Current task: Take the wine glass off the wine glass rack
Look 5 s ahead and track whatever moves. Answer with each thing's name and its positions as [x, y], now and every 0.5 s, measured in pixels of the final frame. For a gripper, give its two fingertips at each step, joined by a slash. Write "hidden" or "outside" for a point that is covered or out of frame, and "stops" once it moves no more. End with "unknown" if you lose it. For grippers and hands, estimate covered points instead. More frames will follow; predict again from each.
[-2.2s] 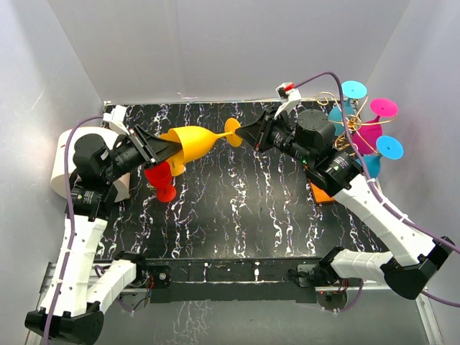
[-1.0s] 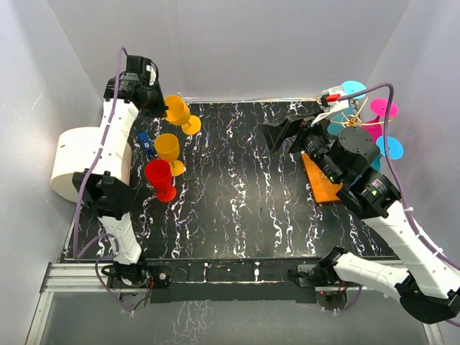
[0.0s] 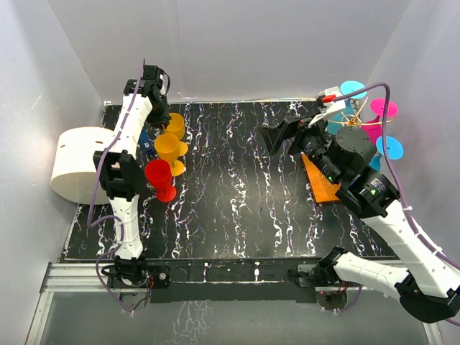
robot's left gripper: [162, 129]/[164, 128] [156, 128]/[167, 126] [147, 107]/[170, 103] [165, 115]/[187, 122] [172, 124]/[193, 135] [182, 128]/[202, 142] stops
robot's right gripper: [260, 126]/[288, 118] [260, 127]/[288, 119] [284, 127]/[318, 121] [316, 95]/[350, 96] [326, 80]/[352, 80] [326, 83]/[347, 83] [338, 82]/[355, 83] [340, 84]/[356, 84] [344, 84]/[353, 84] [345, 84]/[349, 84] [346, 83]/[348, 82]

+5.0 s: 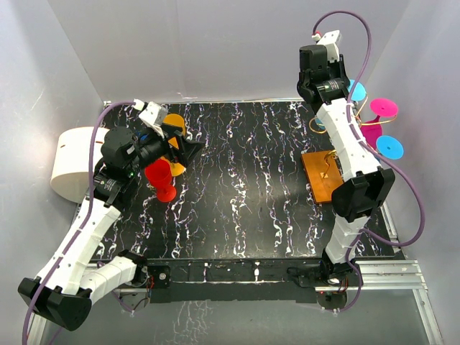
light blue wine glass: [339, 107] [340, 104] [341, 101] [344, 100] [348, 99] [344, 101] [341, 102] [335, 100] [315, 90] [280, 83] [240, 84]
robot's left gripper: [183, 129]/[204, 143] [183, 130]/[204, 143] [184, 130]/[205, 144] [184, 131]/[206, 144] [184, 131]/[206, 145] [184, 131]/[206, 145] [184, 131]/[206, 145] [185, 131]/[207, 146] [183, 131]/[206, 144] [183, 133]/[206, 146] [181, 140]/[204, 145]
robot's right gripper: [346, 83]/[348, 83] [351, 79]/[353, 79] [356, 78]/[357, 78] [360, 78]/[361, 77] [367, 79]/[367, 79] [357, 81]/[358, 80] [354, 82]/[355, 82] [349, 85]/[350, 85] [325, 73]/[326, 73] [319, 58]/[319, 58] [272, 72]/[272, 72]

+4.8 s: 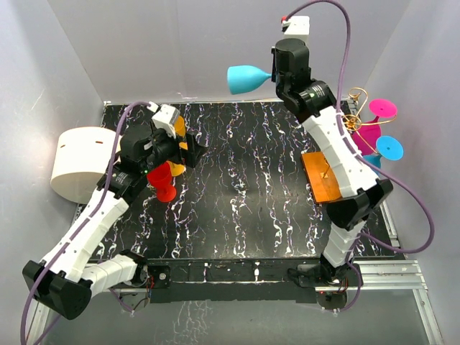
light blue wine glass: [254, 79] [218, 97] [211, 124] [210, 128] [204, 133] [199, 129] [203, 130] [206, 133] [202, 136] stops
robot's left gripper: [183, 138]/[206, 148] [167, 147]/[187, 143] [166, 154]/[179, 146] [177, 150]/[187, 144] [184, 141]/[186, 139] [179, 129]/[179, 129] [188, 135]/[189, 135] [194, 135]/[194, 135] [191, 136]/[193, 136] [188, 135]/[197, 134] [178, 118]/[201, 115]
robot's right gripper: [285, 64]/[286, 64] [247, 81]/[247, 81] [242, 108]/[243, 108] [243, 111]/[243, 111] [233, 115]/[234, 115] [237, 106]/[259, 103] [290, 84]/[321, 81] [305, 91]/[338, 88] [303, 95]/[336, 92] [304, 101]/[337, 99] [323, 112]/[360, 112]

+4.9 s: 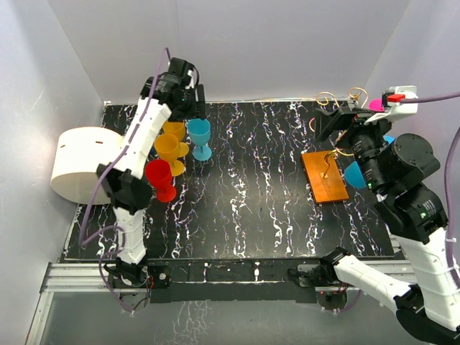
robot's left gripper: [183, 121]/[202, 119] [167, 123]/[192, 124] [174, 136]/[196, 140] [189, 142]/[206, 150] [197, 146]/[216, 154] [200, 147]/[218, 157] stops
robot's right gripper: [317, 108]/[353, 107] [343, 117]/[384, 123] [335, 111]/[360, 111] [365, 98]/[388, 99] [364, 106]/[382, 103] [368, 108]/[382, 105] [368, 108]/[380, 105] [373, 106]/[381, 105] [378, 106]/[380, 106] [386, 102]/[387, 102] [388, 108]/[389, 108]

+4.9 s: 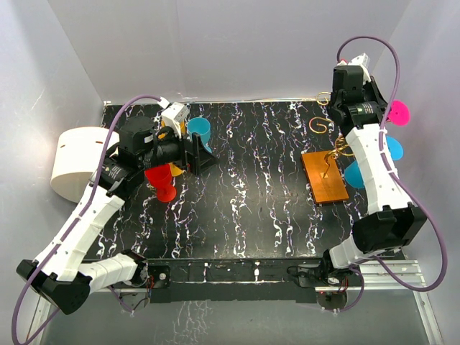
pink wine glass: [375, 127] [367, 124] [361, 118] [353, 102] [344, 72] [304, 61] [257, 79] [234, 104] [211, 129] [202, 146] [203, 157]
robot's left gripper: [201, 149]/[219, 160] [200, 149]/[219, 159] [199, 149]/[218, 159] [198, 152]/[217, 160] [200, 154]/[220, 158] [203, 153]/[222, 151] [189, 139]/[201, 132] [192, 141]/[203, 132] [192, 143]/[193, 142] [186, 149]/[186, 149] [188, 161]/[189, 161]
robot's right gripper: [389, 108]/[389, 108] [379, 107]/[380, 107] [371, 101]/[371, 101] [370, 87]/[370, 87] [374, 59]/[375, 59] [336, 53]/[337, 53] [279, 87]/[279, 87] [251, 108]/[251, 108] [245, 119]/[247, 119] [266, 117]/[291, 111] [283, 115]/[312, 107]

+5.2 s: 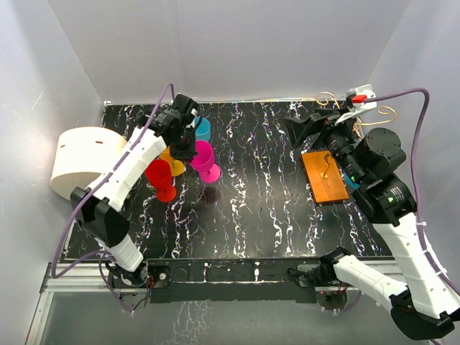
robot's left gripper: [189, 161]/[190, 161] [186, 159]/[187, 158] [185, 159]/[187, 160] [183, 151]/[191, 151] [180, 134]/[197, 133] [193, 137]/[211, 142] [192, 142]/[209, 150] stops
robot's right gripper: [285, 117]/[315, 109] [294, 119]/[325, 110] [304, 123]/[337, 115] [319, 125]/[355, 119] [344, 126]/[381, 130] [362, 137]/[384, 139] [368, 136]/[390, 137] [372, 134]/[391, 135] [376, 137]/[392, 139] [379, 141]/[392, 141] [381, 142]/[386, 143]

